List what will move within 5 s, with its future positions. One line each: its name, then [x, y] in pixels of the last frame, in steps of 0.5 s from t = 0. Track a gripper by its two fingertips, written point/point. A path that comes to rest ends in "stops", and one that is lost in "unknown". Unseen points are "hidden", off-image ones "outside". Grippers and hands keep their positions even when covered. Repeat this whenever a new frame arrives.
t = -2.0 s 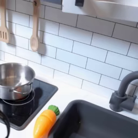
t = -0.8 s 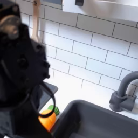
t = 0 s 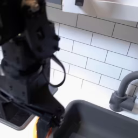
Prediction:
white toy microwave door: [100, 9] [100, 9] [100, 9] [100, 9] [101, 8] [101, 8] [102, 7] [104, 6] [105, 5] [106, 5] [107, 4]
gripper: [20, 113]/[48, 127] [35, 100]/[61, 112] [48, 85]/[74, 96] [57, 72]/[82, 83] [66, 63]/[90, 72] [74, 56]/[98, 64] [76, 49]/[99, 56] [78, 44]/[100, 50] [78, 42]/[100, 48] [80, 42]/[101, 47] [76, 48]/[97, 53]

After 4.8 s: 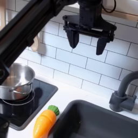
gripper: [80, 43]/[101, 48] [62, 54]/[84, 60] [53, 65]/[75, 72] [48, 76]/[70, 84] [43, 88]/[63, 97] [42, 96]/[61, 104] [43, 101]/[62, 109] [41, 104]/[59, 113] [40, 109]/[58, 118] [39, 113]/[57, 121] [39, 114]/[57, 123]

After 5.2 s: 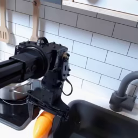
orange toy carrot: [45, 122] [46, 123] [46, 123] [50, 105] [41, 90] [28, 77] [17, 72] [10, 76] [12, 81] [16, 84] [16, 86]
stainless steel pot: [13, 82] [13, 82] [13, 82] [13, 82] [13, 82] [13, 82] [13, 82] [13, 82] [13, 82] [13, 82] [15, 85]
gripper: [39, 116]/[56, 124] [40, 119]/[56, 127] [43, 119]/[55, 125] [49, 100]/[61, 106] [38, 86]/[50, 92] [25, 72]/[37, 77] [10, 64]/[22, 69] [6, 62]/[19, 68] [3, 63]/[19, 69] [4, 75]/[19, 81] [12, 79]/[27, 85]

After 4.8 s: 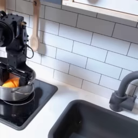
orange toy carrot: [14, 83] [19, 89] [25, 98] [32, 104] stops
stainless steel pot: [13, 82] [19, 88] [25, 97] [29, 102] stops
gripper: [9, 77]/[24, 83] [16, 82]/[32, 89] [21, 92]/[38, 99] [25, 96]/[43, 103] [12, 80]/[30, 87] outside/[7, 79] outside outside outside outside [15, 75]/[33, 83]

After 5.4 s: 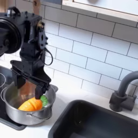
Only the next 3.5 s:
orange toy carrot: [33, 104] [33, 104] [32, 104] [29, 103] [18, 90] [6, 75] hidden hidden
gripper: [24, 84]/[41, 93] [26, 96]/[41, 104] [26, 100]/[39, 109] [26, 102]/[35, 109] [23, 84]/[34, 89] [8, 67]/[19, 73] outside outside

